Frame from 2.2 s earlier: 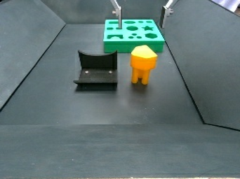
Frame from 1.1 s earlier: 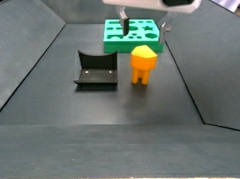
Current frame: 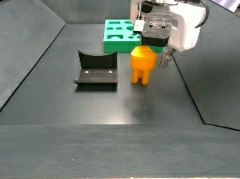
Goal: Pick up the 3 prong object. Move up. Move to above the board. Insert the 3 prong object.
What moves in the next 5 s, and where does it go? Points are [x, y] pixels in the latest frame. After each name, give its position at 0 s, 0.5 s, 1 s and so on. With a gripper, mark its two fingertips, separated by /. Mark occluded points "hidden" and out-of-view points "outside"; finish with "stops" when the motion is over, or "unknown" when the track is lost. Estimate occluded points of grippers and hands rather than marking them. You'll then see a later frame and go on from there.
orange three prong object: [143, 64] [143, 64] [142, 64] [142, 65] [142, 65] [142, 65] [143, 61] [141, 45] [137, 24] hidden hidden
gripper: [143, 53]/[161, 66] [145, 58]/[158, 72] [139, 57]/[151, 71] [139, 58]/[151, 73] [143, 61]/[148, 67] [143, 62]/[149, 68] [143, 61]/[149, 67] [144, 44]/[151, 51] [138, 25]/[145, 31] outside/[141, 1] outside

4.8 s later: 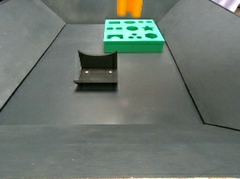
orange three prong object: hidden hidden hidden hidden hidden hidden hidden hidden [132, 2] [131, 7] [132, 13]
gripper: outside outside outside outside outside outside outside outside outside [131, 3]/[136, 5] [131, 11]/[137, 13]

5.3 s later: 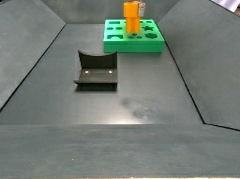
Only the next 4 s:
orange three prong object: [133, 16] [134, 20] [135, 21] [135, 21] [134, 21] [134, 21] [134, 23] [134, 29] [134, 34]
gripper: [132, 13]/[138, 15] [133, 16]/[139, 18] [134, 18]/[139, 20] [134, 18]/[139, 20] [134, 18]/[139, 20] [133, 18]/[138, 20] [133, 18]/[139, 20] [133, 25]/[139, 27] [132, 31]/[138, 34]

